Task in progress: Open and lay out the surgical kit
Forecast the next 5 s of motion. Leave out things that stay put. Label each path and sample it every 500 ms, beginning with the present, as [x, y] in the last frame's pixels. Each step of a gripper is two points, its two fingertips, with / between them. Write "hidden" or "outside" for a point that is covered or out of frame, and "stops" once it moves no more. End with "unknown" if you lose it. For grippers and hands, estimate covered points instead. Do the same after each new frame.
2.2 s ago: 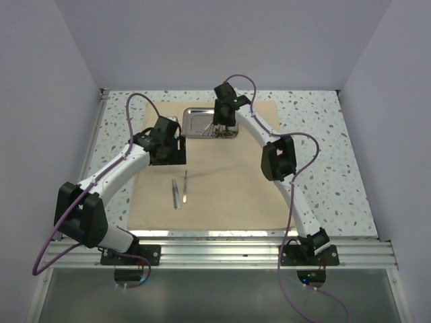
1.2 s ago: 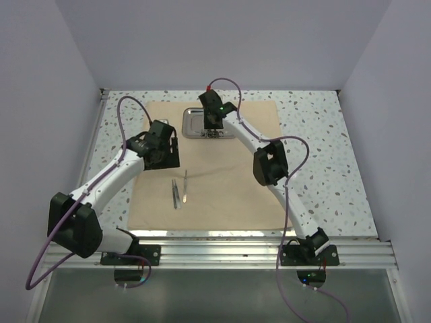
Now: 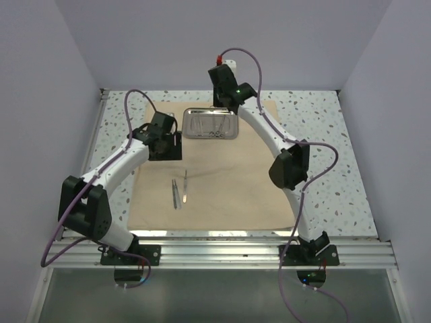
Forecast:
slim ring-handled forceps: [219, 98] [227, 155] [218, 172] [209, 188] [207, 189] stops
robot's left gripper: [162, 158]/[179, 158] [163, 151]/[183, 151] [164, 151]/[184, 151] [162, 150]/[183, 149] [162, 149]/[183, 149] [160, 146]/[181, 146] [154, 146]/[176, 144] [148, 154]/[170, 152] [138, 160]/[160, 156] stops
robot's right gripper: [221, 101]/[221, 101] [233, 146]/[233, 146] [207, 182]/[207, 182] [211, 192]/[211, 192] [201, 191]/[214, 189] [209, 126]/[222, 126] [217, 127]/[228, 128] [216, 125]/[226, 125] [218, 126]/[224, 126] [220, 127]/[220, 127] [226, 112]/[226, 112]

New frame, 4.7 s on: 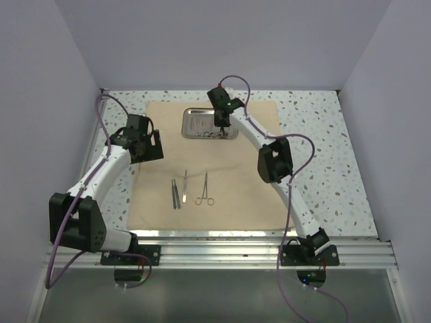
steel surgical scissors: [222, 125] [213, 126] [213, 126] [213, 126] [215, 126] [216, 126] [220, 136] [224, 150] stops
robot's left gripper: [138, 160]/[159, 157] [140, 157]/[161, 154] [141, 161]/[161, 157] [141, 167]/[162, 163] [141, 167]/[162, 163] [142, 167]/[162, 164] [142, 160]/[162, 156] [143, 153]/[163, 149] [143, 149]/[163, 145] [139, 152]/[160, 147] [139, 152]/[160, 148]
robot's right gripper: [223, 125]/[223, 125] [223, 106]/[226, 106] [206, 130]/[217, 130] [209, 134]/[218, 134] [216, 133]/[217, 133] [218, 133]/[218, 133] [223, 112]/[223, 112] [231, 136]/[231, 136] [219, 140]/[231, 138] [220, 143]/[228, 142] [226, 143]/[227, 143]

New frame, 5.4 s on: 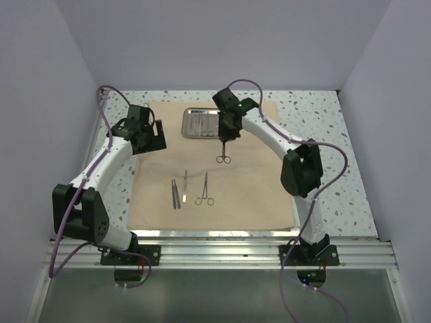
steel surgical scissors: [224, 151] [210, 186] [206, 186] stops
robot's left gripper: [142, 151]/[163, 147] [147, 153]/[168, 148] [145, 152]/[166, 147] [143, 152]/[164, 147] [141, 158]/[162, 153] [141, 159]/[162, 154] [139, 160]/[160, 154] [138, 161]/[159, 155] stops
robot's right gripper: [223, 141]/[224, 141] [210, 177]/[211, 177] [201, 170]/[212, 171] [198, 134]/[208, 134] [211, 130]/[220, 130] [209, 123]/[217, 124] [214, 127]/[219, 127] [213, 132]/[218, 132] [213, 132]/[218, 133] [207, 126]/[211, 127] [205, 118]/[209, 119]

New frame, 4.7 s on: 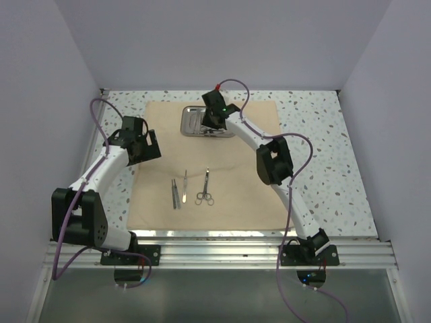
steel surgical scissors: [206, 121] [206, 121] [206, 121] [205, 121] [205, 121] [206, 122] [207, 123] [217, 126] [226, 126] stops
robot's left gripper: [136, 162]/[157, 156] [135, 162]/[156, 156] [135, 163]/[156, 157] [136, 163]/[156, 157] [137, 162]/[157, 156] [140, 143]/[160, 137] [130, 158]/[151, 151] [129, 163]/[151, 156] [130, 162]/[151, 155] [131, 164]/[152, 157] [133, 164]/[154, 157]
robot's right gripper: [205, 124]/[209, 125] [206, 120]/[210, 122] [207, 127]/[211, 128] [217, 128]/[221, 129] [215, 130]/[224, 131] [195, 111]/[204, 113] [196, 120]/[204, 122] [223, 132]/[228, 134] [223, 116]/[229, 118] [222, 110]/[229, 111] [226, 126]/[234, 126]

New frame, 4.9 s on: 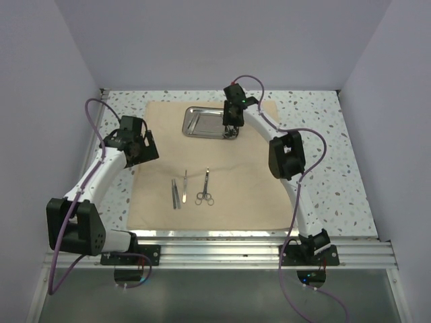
steel surgical scissors: [228, 126] [227, 126] [227, 127] [227, 121] [225, 132] [219, 167] [216, 179] [213, 190] stops
thin steel tweezers: [192, 121] [192, 121] [191, 120] [191, 120] [191, 120] [191, 120] [191, 120] [191, 121] [192, 121] [195, 123] [203, 125]
thin steel tweezers: [195, 123] [195, 123] [195, 122] [195, 122] [195, 122] [195, 122] [195, 122] [195, 123] [197, 123] [201, 124] [210, 126]
robot's left gripper: [133, 164]/[154, 157] [134, 164]/[155, 158] [133, 167]/[154, 161] [134, 166]/[154, 160] [136, 165]/[156, 159] [147, 149]/[166, 143] [159, 127]/[178, 122] [180, 113]/[199, 112] [189, 120]/[206, 119] [198, 122]/[205, 122] [209, 123]/[209, 123]
robot's right gripper: [226, 125]/[234, 125] [226, 129]/[232, 129] [226, 132]/[227, 132] [227, 130]/[228, 130] [228, 122]/[229, 122] [217, 172]/[218, 172] [211, 184]/[216, 185] [214, 173]/[231, 173] [230, 167]/[248, 167] [228, 163]/[244, 163] [231, 163]/[247, 163]

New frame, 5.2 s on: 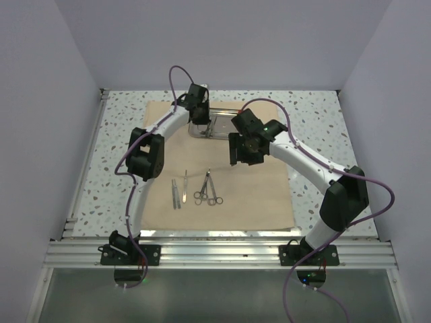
thin steel tweezers: [205, 125] [205, 125] [205, 125] [204, 125] [215, 131] [241, 175] [252, 193] stops
robot's left gripper: [208, 123]/[208, 123] [205, 124]/[210, 124] [205, 126]/[207, 126] [204, 126]/[204, 126] [207, 124]/[207, 124] [245, 189]/[245, 189] [251, 193]/[253, 193] [254, 164]/[271, 166] [210, 115]/[225, 117] [207, 124]/[220, 125] [209, 128]/[218, 129]
robot's right gripper: [233, 164]/[248, 163] [234, 163]/[249, 163] [234, 163]/[249, 163] [236, 161]/[250, 161] [250, 146]/[265, 147] [272, 155]/[286, 157] [286, 167]/[300, 169] [288, 167]/[302, 170] [287, 165]/[302, 168] stops

